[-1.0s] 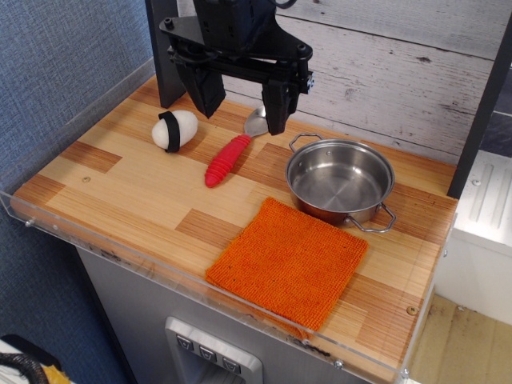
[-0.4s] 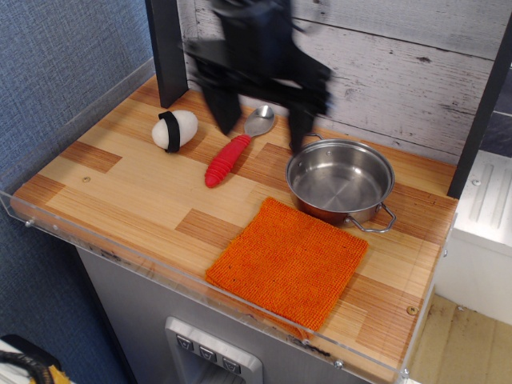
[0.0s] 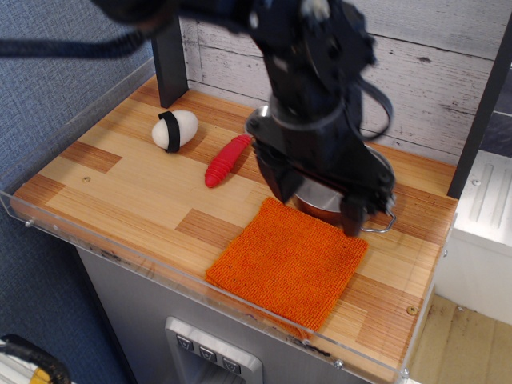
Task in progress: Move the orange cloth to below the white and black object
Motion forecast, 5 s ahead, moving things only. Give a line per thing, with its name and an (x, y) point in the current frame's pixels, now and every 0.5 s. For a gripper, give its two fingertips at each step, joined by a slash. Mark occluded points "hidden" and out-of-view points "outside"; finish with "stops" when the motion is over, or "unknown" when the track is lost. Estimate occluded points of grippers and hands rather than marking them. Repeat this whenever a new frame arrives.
orange cloth: (288, 264) (288, 264) (288, 264) (288, 264) (293, 254) (290, 254) (286, 261) (283, 266) stops
black gripper: (284, 201)/(351, 234) (267, 252)/(331, 291) (247, 270)/(307, 308) (236, 283)/(293, 312) (241, 275)/(297, 298) (240, 278)/(300, 294) (208, 282)/(269, 297) (188, 276)/(249, 292) (239, 241)/(302, 255) (244, 253)/(305, 271) (236, 261)/(292, 284)

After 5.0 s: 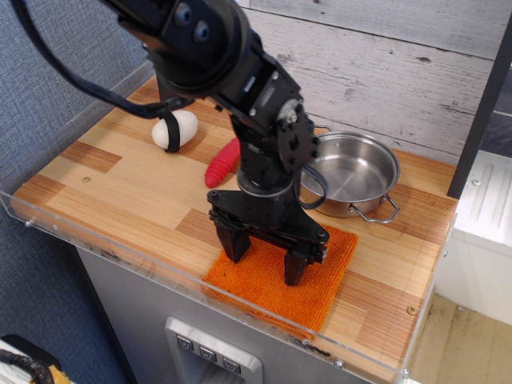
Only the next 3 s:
orange cloth: (282, 266) (277, 258) (257, 249) (211, 236) (152, 214) (138, 205) (139, 205)
black gripper: (236, 261)/(292, 284) (232, 253)/(285, 276) (214, 242)/(264, 266) (171, 228)/(218, 250) (114, 211)/(159, 228) (101, 203)/(148, 214) (121, 130)/(174, 142)

